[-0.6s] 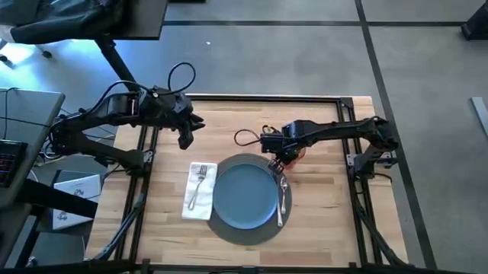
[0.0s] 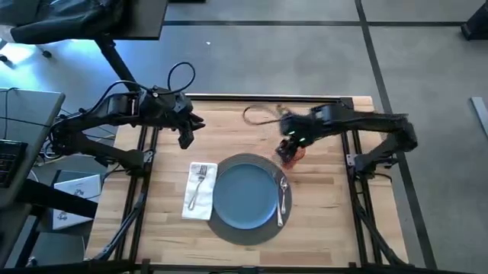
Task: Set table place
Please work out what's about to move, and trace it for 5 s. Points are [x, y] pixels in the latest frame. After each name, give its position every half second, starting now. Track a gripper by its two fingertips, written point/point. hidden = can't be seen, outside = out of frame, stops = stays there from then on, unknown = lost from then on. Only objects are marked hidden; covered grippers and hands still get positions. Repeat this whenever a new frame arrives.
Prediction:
left gripper: [205, 126]/[204, 120] [205, 124]/[203, 119] [206, 123]/[203, 119] [206, 123]/[203, 118] [206, 121]/[203, 116] [195, 118]/[193, 114] [183, 124]/[182, 122] [190, 143]/[189, 141] [197, 161]/[197, 161] [194, 151]/[194, 148] [194, 151]/[194, 148]
right gripper: [278, 157]/[285, 164] [295, 160]/[300, 165] [312, 163]/[316, 166] [322, 164]/[323, 165] [307, 159]/[308, 160] stops

